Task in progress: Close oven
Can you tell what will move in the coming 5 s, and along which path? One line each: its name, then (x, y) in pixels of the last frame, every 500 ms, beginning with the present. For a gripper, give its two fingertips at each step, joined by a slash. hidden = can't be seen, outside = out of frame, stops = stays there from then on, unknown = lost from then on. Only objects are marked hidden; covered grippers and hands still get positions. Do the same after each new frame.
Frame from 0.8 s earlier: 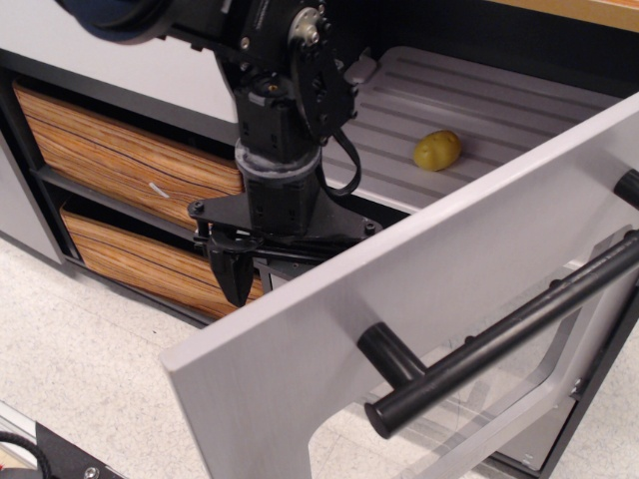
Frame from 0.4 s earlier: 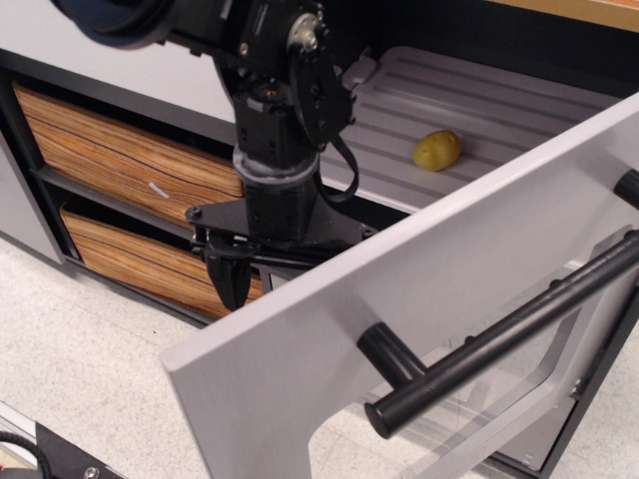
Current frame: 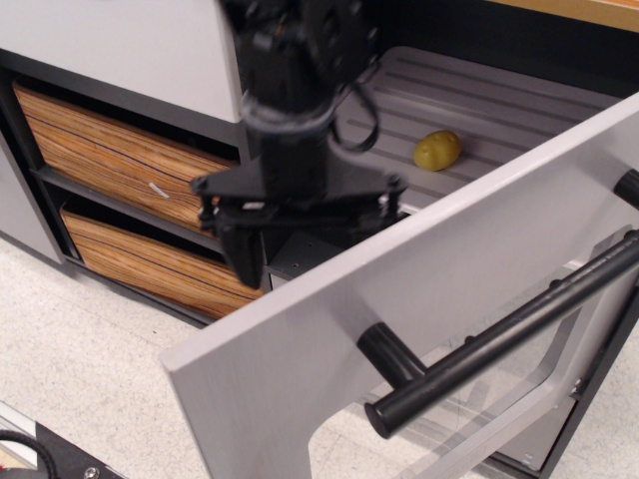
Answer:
gray oven door with black handle: (429, 334) (429, 334) (429, 334) (419, 326) (406, 314) (383, 277) (371, 248) (375, 231) (379, 215) (401, 198) (423, 181)
black robot gripper: (254, 287)/(365, 279) (309, 242)/(433, 211) (412, 205)/(570, 170) (458, 267)/(613, 248) (452, 263)/(599, 249) (379, 247)/(510, 231) (341, 257)/(460, 243) (356, 309)/(467, 303) (370, 361)/(473, 362) (365, 302)/(463, 294) (360, 243)/(452, 227)

